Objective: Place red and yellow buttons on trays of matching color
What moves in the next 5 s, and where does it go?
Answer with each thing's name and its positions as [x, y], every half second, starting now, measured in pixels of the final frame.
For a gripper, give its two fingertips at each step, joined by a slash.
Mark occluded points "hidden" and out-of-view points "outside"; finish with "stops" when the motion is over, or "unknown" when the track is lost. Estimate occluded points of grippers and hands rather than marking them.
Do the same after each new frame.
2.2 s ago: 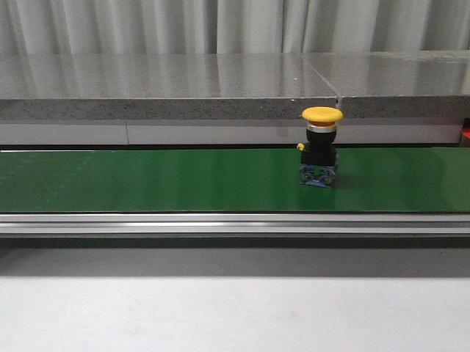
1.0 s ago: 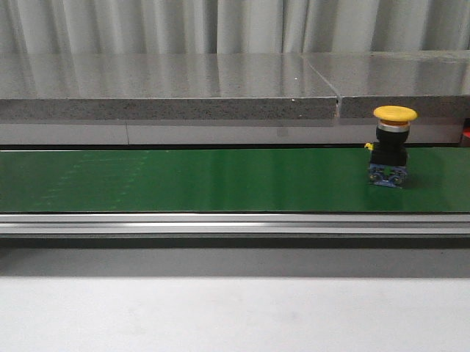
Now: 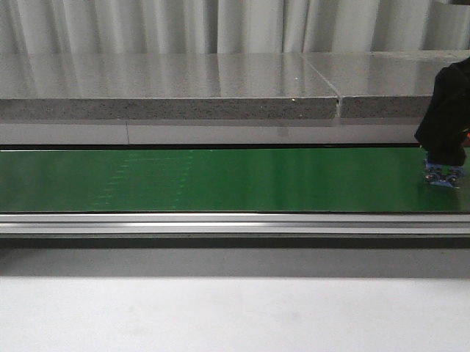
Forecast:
yellow mushroom push button: [447, 146] [464, 132] hidden hidden hidden hidden hidden hidden hidden hidden hidden
robot's right gripper: [436, 134]/outside [446, 130]/outside outside outside outside outside outside outside outside outside outside

